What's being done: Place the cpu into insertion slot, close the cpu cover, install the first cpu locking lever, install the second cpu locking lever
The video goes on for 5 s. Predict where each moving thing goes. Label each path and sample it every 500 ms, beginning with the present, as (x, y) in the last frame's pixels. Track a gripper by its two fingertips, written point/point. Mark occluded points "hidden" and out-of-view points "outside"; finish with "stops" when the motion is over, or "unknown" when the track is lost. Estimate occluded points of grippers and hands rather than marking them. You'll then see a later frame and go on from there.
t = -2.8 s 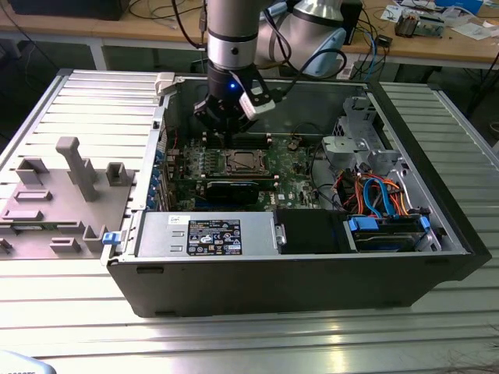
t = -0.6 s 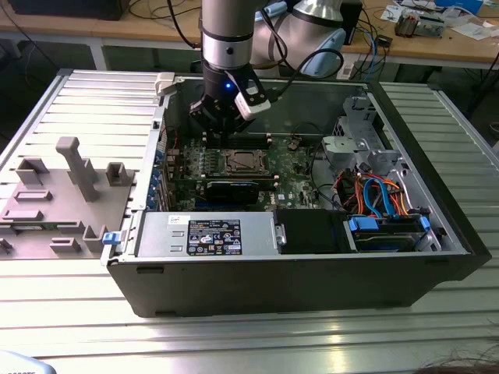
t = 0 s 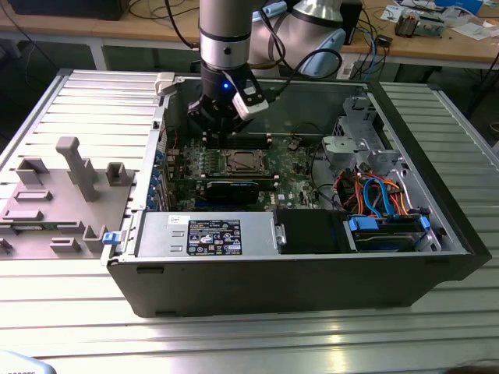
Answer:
gripper: (223, 147)/(222, 147) (222, 147)/(222, 147) (222, 147)/(222, 147) (221, 148)/(221, 148) (219, 145)/(219, 145) (217, 141)/(216, 141) (211, 139)/(211, 139) (211, 134)/(210, 134) (211, 131)/(210, 131) stops

